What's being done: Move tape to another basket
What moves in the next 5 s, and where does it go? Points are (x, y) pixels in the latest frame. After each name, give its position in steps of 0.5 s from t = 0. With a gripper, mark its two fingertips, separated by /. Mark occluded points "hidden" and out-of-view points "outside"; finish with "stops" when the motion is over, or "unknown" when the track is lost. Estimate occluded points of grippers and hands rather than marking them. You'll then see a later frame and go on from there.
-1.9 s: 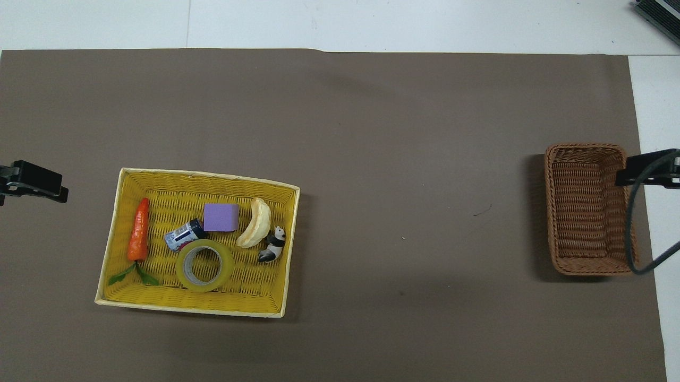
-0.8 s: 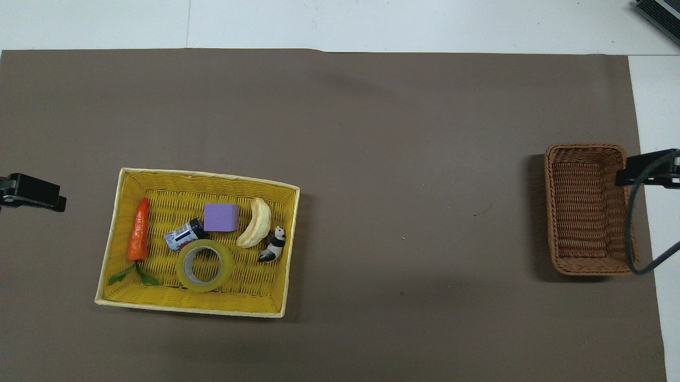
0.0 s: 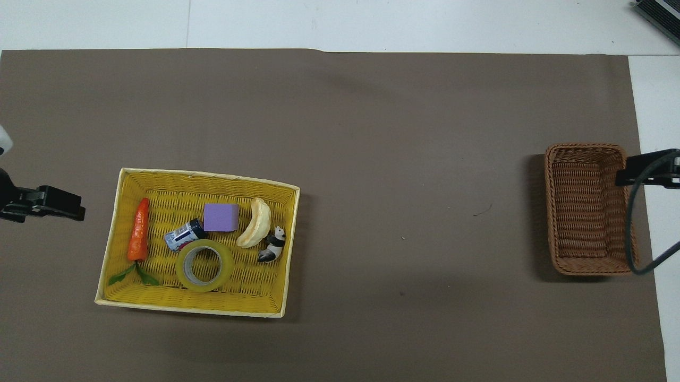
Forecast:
yellow tape roll: (204, 265) (204, 265) (204, 265) (204, 265) (206, 265) (210, 258) (221, 226) (234, 217) (356, 239) (423, 248) (444, 259)
robot's left gripper: (90, 226)/(36, 228) (127, 241)/(77, 245) (177, 255)/(134, 261) (205, 269)/(167, 276) (202, 272)/(190, 275) (202, 260)/(193, 262) (209, 234)/(198, 238) (286, 236)/(276, 243) (368, 260)/(359, 269) (425, 265)/(415, 274) (425, 274)/(413, 281)
robot's right gripper: outside/(621, 178) outside/(621, 178) outside/(621, 178) outside/(621, 178) outside/(621, 178) outside/(621, 178) outside/(621, 178) outside/(621, 178) outside/(623, 177) (649, 166)/(590, 165) (574, 184)/(530, 182)

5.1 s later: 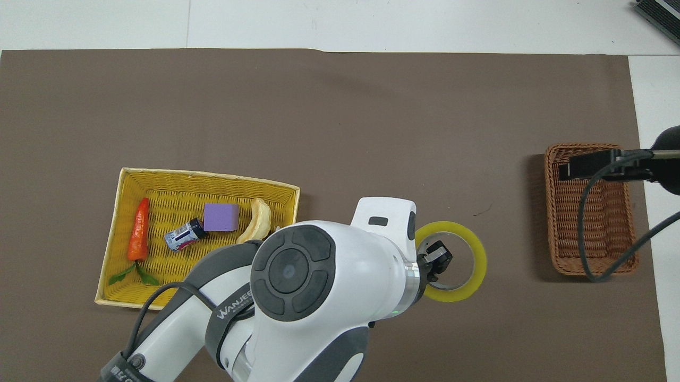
yellow tape roll: (447, 261) (441, 265) (440, 265) (437, 264) (433, 259) (435, 252) (452, 231) (509, 210) (545, 204) (591, 187) (600, 197)
robot's left gripper: (424, 274)/(413, 280) (423, 274)/(412, 280) (422, 273)/(411, 279) (415, 269)/(404, 274) (415, 264)/(403, 269) (417, 258)/(405, 262) (430, 239)/(403, 251) (427, 208)/(386, 244) (370, 194)/(340, 235) (292, 187)/(262, 223) (215, 192)/(177, 211)
robot's right gripper: (561, 188)/(519, 186) (506, 214)/(472, 212) (483, 236)/(452, 238) (477, 240)/(447, 244) (469, 244)/(444, 248) (456, 244)/(439, 247) (461, 231)/(459, 231) (509, 214)/(509, 214) (554, 213)/(554, 213) (593, 190)/(593, 190) (599, 200)/(599, 200)

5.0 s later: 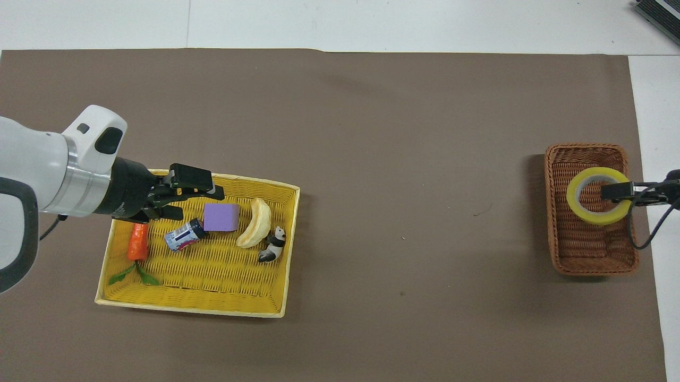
yellow tape roll: (600, 196) (593, 200) (586, 205) (585, 199) (591, 197) stops
robot's left gripper: (221, 192)/(184, 212) (185, 193)/(140, 205) (141, 188)/(90, 192) (86, 189)/(32, 192) (57, 188)/outside (46, 192)/outside (61, 194)/(2, 188) (58, 200)/outside (52, 206)/outside (51, 208)/outside (52, 204)/outside
robot's right gripper: (600, 199)/(600, 199) (591, 207)/(591, 207) (584, 209)/(582, 208) (617, 194)/(593, 191) (638, 174)/(603, 175) (623, 161)/(578, 158) (643, 176)/(590, 167) (642, 179)/(585, 171) (666, 184)/(605, 175) (676, 190)/(613, 186) (675, 191)/(613, 187)

